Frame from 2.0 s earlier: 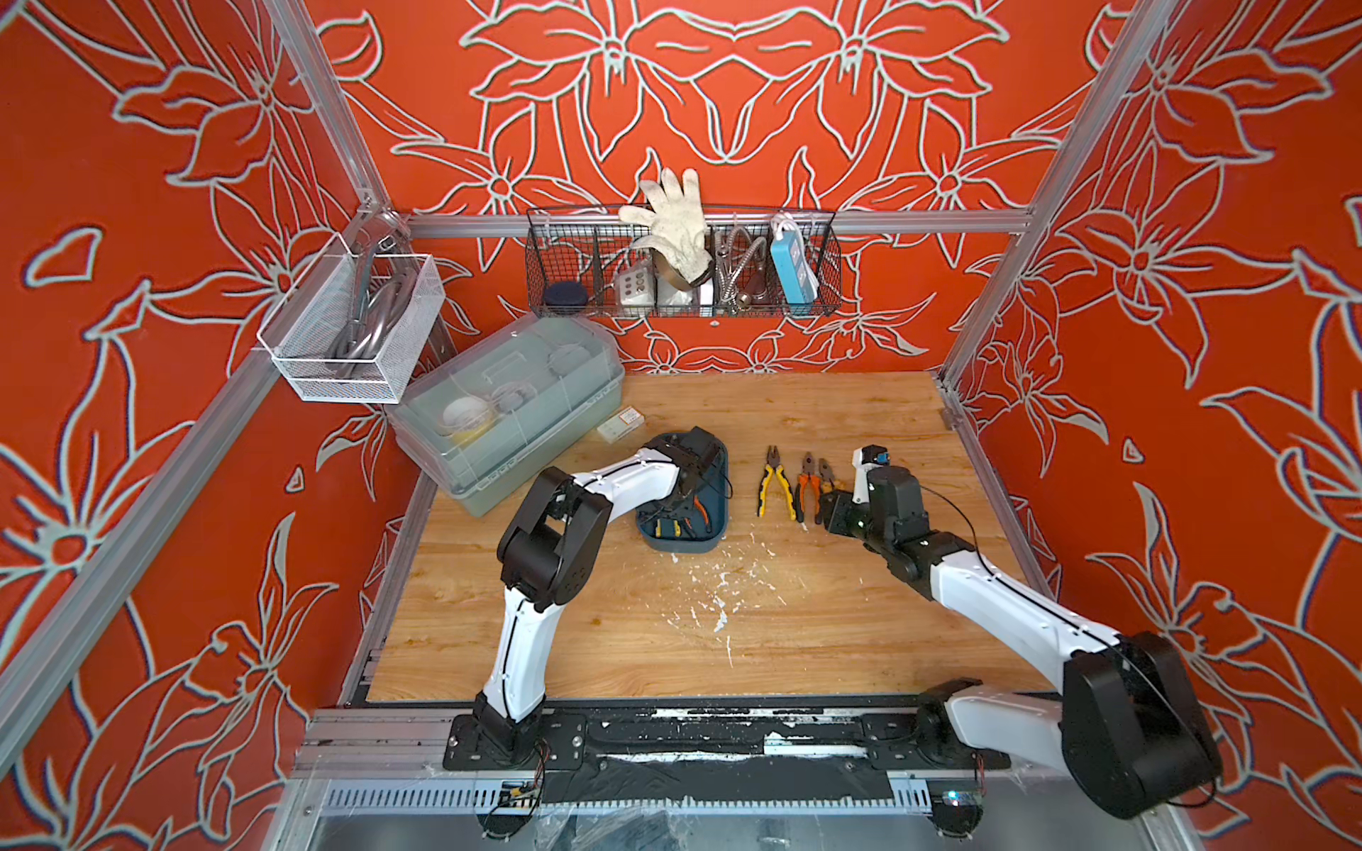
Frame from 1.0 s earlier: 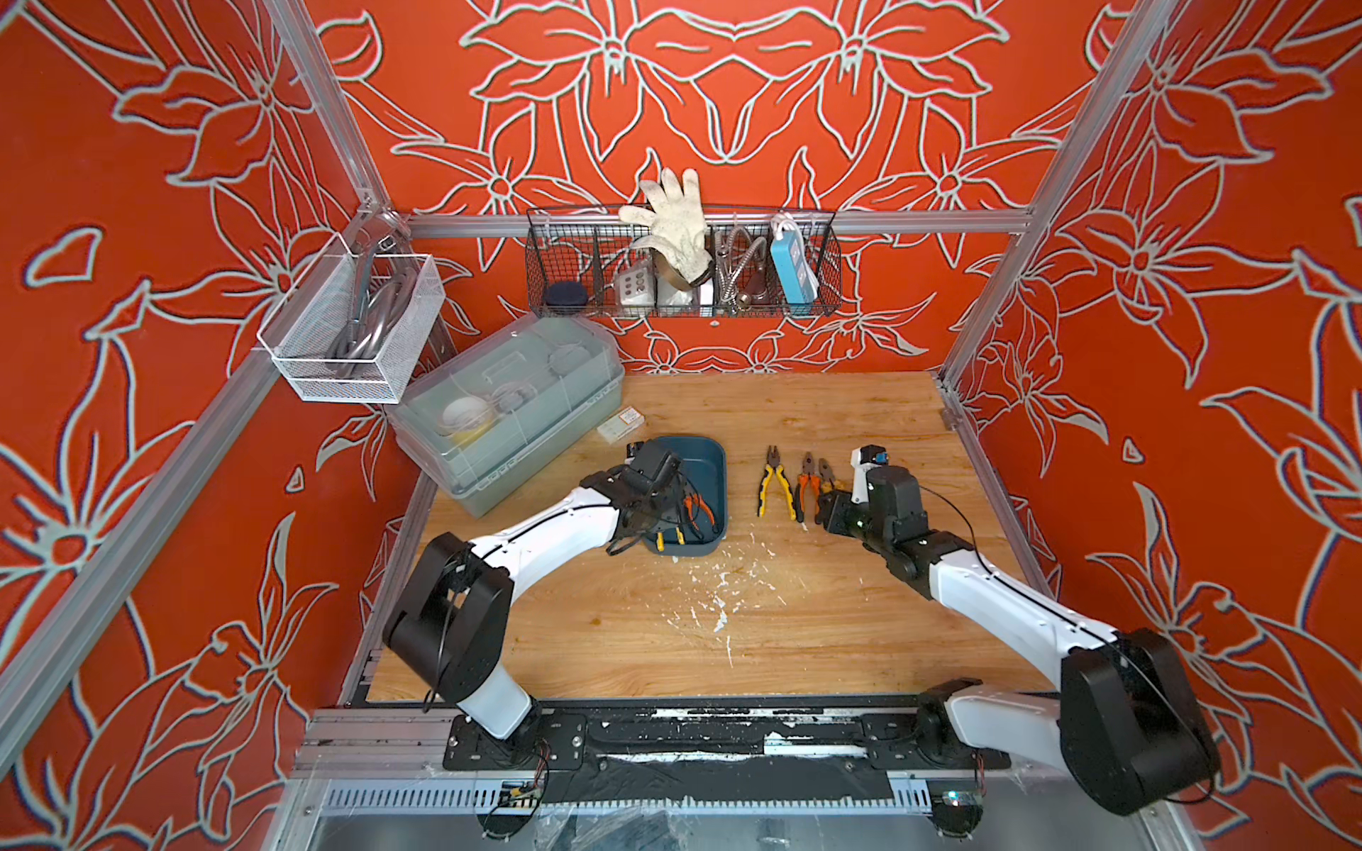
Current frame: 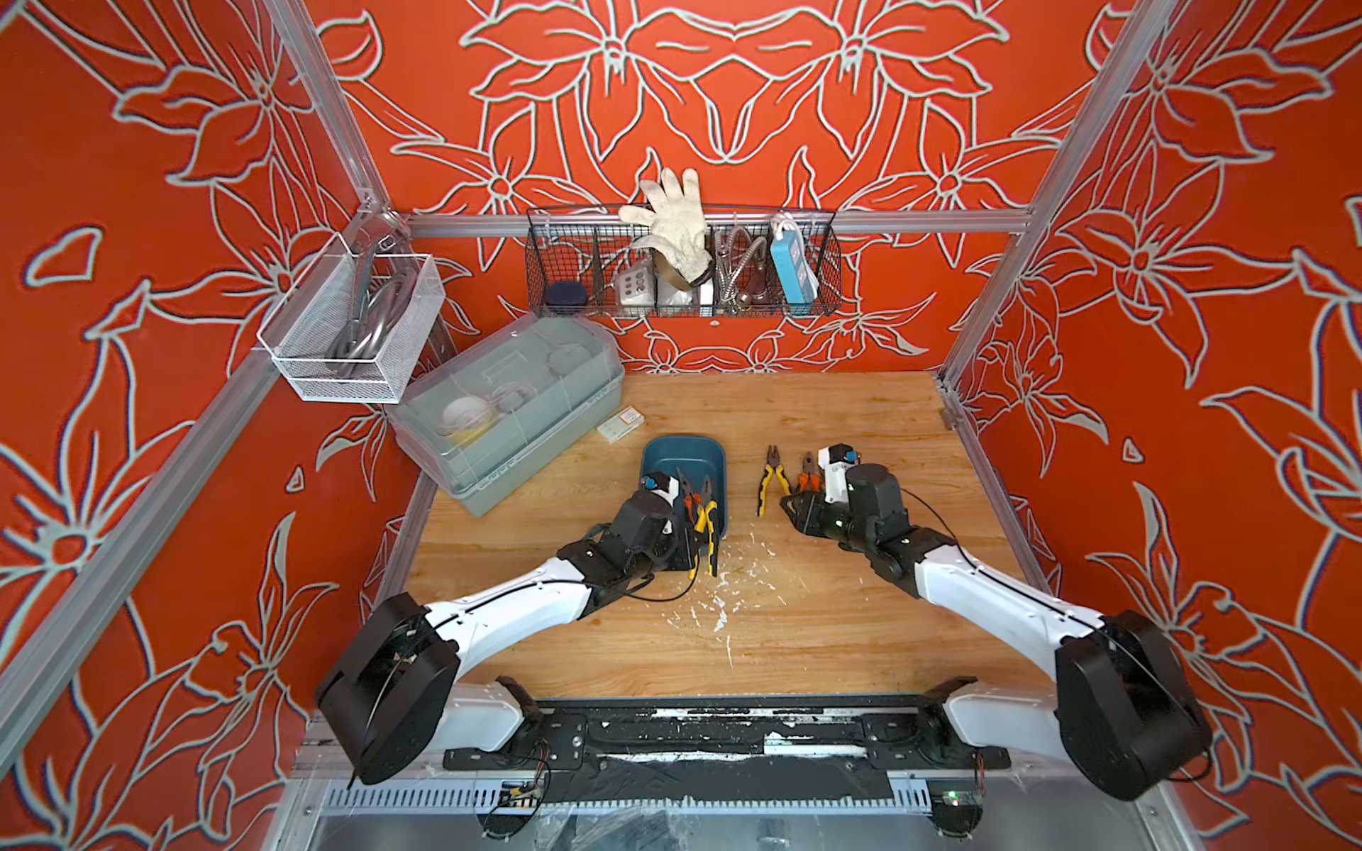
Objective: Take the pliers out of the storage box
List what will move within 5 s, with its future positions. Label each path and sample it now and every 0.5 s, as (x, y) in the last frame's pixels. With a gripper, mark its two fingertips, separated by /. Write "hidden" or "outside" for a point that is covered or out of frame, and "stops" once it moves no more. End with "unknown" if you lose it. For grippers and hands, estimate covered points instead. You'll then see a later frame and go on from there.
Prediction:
yellow and black pliers: (704, 532) (702, 534) (700, 534) (697, 534) (696, 534) (698, 536) (733, 546) (792, 560) (778, 566) stops
robot's left gripper: (695, 538)/(700, 537) (693, 540)/(698, 540) (690, 539)/(695, 539) (685, 537)/(690, 537) (686, 534)/(692, 533) (689, 536)/(694, 537) (672, 522)/(704, 521) (671, 523)/(702, 522) (682, 528)/(711, 527) stops
robot's right gripper: (781, 501)/(793, 504) (737, 490)/(754, 495) (699, 496)/(718, 501) (688, 501)/(705, 506) (685, 504)/(700, 508) (688, 506)/(695, 508) (712, 506)/(719, 508) (784, 540)/(791, 541) (767, 545)/(773, 547) (760, 543)/(766, 546) (772, 544)/(780, 547)

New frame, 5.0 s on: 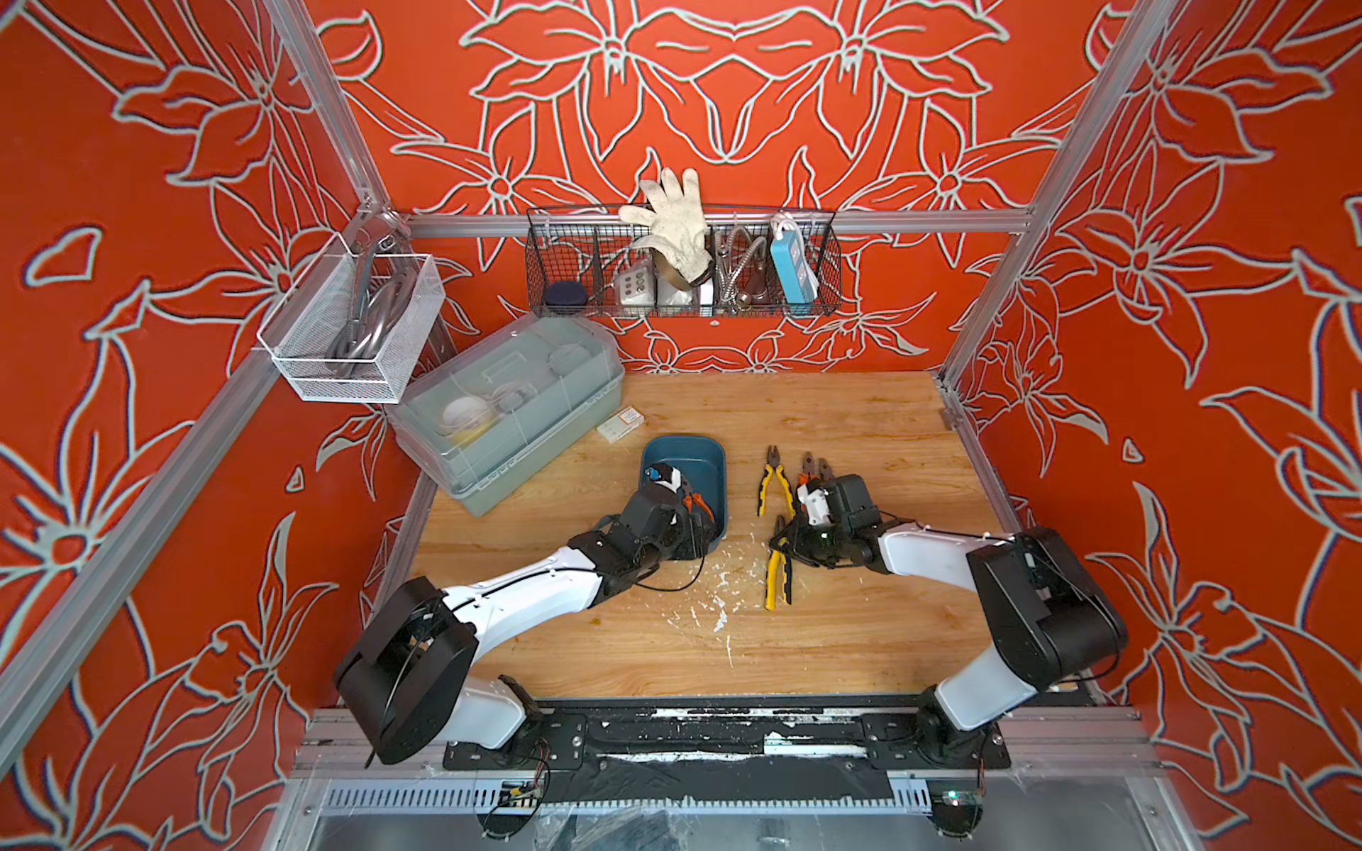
robot's left gripper: (683, 528)/(712, 527) (683, 528)/(712, 527) (682, 529)/(711, 528) (682, 529)/(711, 528) (682, 529)/(711, 528) (682, 529)/(711, 528) (682, 530)/(710, 529) (674, 522)/(703, 520) (681, 525)/(704, 525) (685, 527)/(694, 527) (675, 536)/(680, 536)
robot's right gripper: (773, 544)/(780, 547) (770, 540)/(782, 545) (779, 549)/(793, 554) (791, 573)/(806, 579) (786, 580)/(799, 586) (778, 585)/(792, 590) (778, 576)/(792, 581) (803, 521)/(821, 523) (817, 532)/(835, 534) stops

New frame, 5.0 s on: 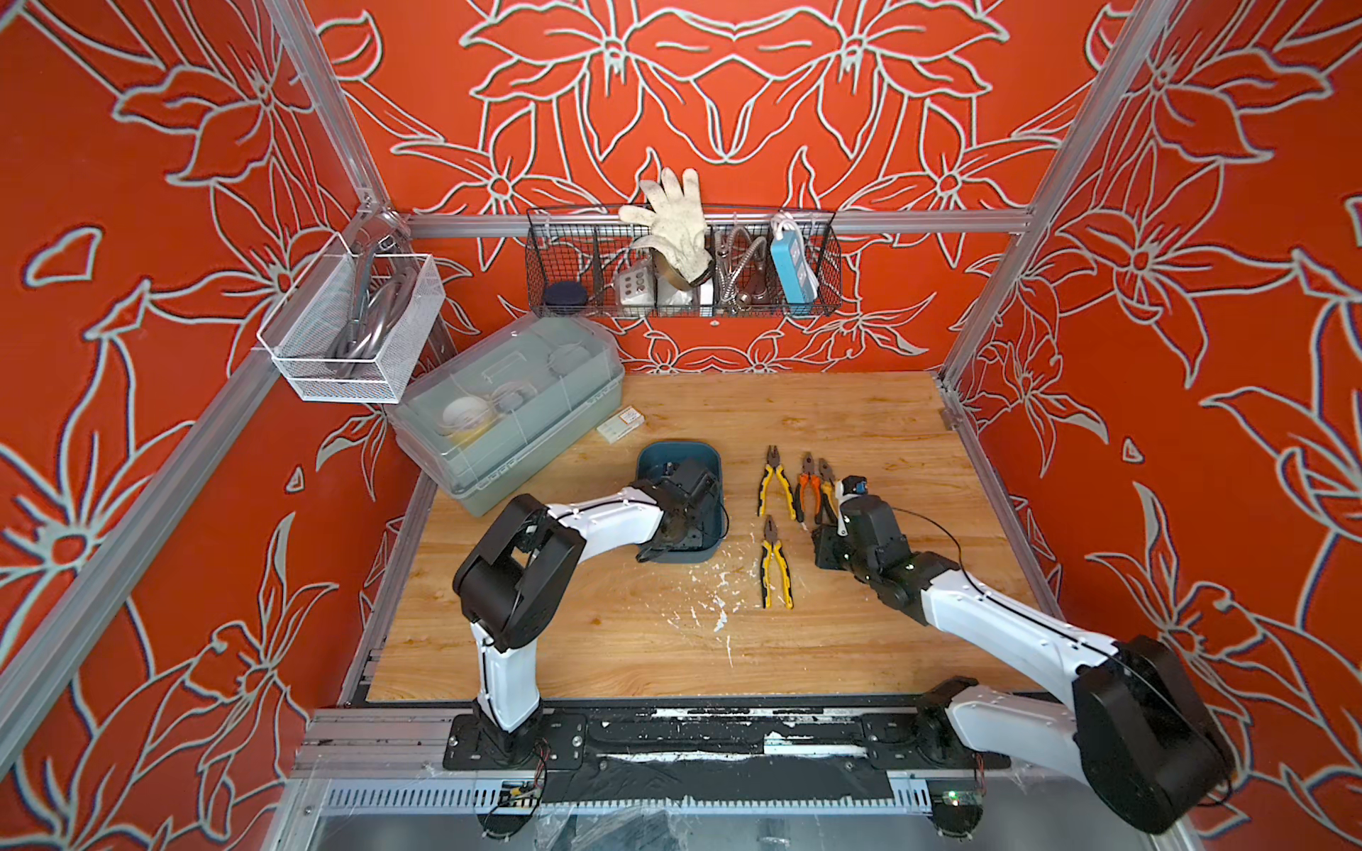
orange long-nose pliers: hidden (685, 508) (683, 502) (697, 507) (704, 512) (704, 513) (764, 507) (857, 498) (876, 500) (872, 494) (869, 490)
robot's left gripper: (676, 535)/(681, 535) (669, 532)/(674, 532) (671, 530)/(676, 529) (691, 535)/(695, 535) (695, 535)/(699, 535) (696, 533)/(700, 533) (686, 529)/(703, 529) stops
robot's right gripper: (814, 533)/(831, 535) (814, 535)/(830, 536) (809, 534)/(825, 535) (742, 513)/(759, 519) (705, 506)/(723, 513) (695, 512)/(704, 515) (720, 519)/(728, 520) (860, 489)/(871, 491) (878, 499)/(889, 502) (864, 490)/(874, 493) (856, 490)/(873, 496)

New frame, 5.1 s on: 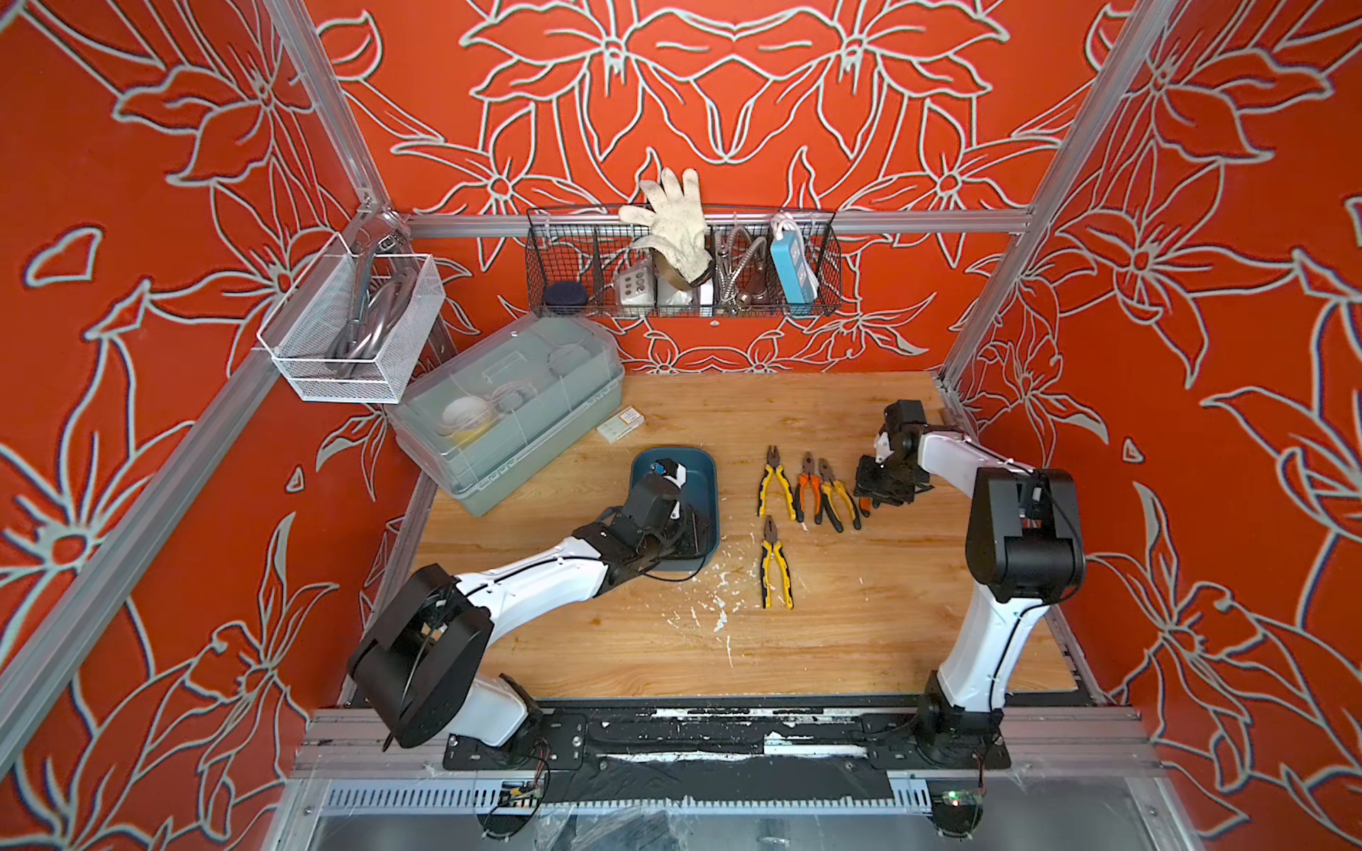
robot's left gripper: (695, 526)/(711, 525) (696, 527)/(712, 527) (696, 529)/(711, 529) (697, 530)/(712, 530) (698, 531)/(712, 530) (696, 530)/(713, 530) (676, 524)/(723, 526) (667, 522)/(714, 524) (660, 511)/(709, 516) (587, 485)/(643, 489) (520, 512)/(576, 510)
robot's right gripper: (856, 492)/(873, 498) (865, 499)/(888, 505) (861, 497)/(896, 506) (858, 487)/(882, 494) (843, 481)/(867, 485) (842, 474)/(874, 480) (845, 446)/(901, 448) (868, 487)/(924, 485) (881, 496)/(937, 500) stops

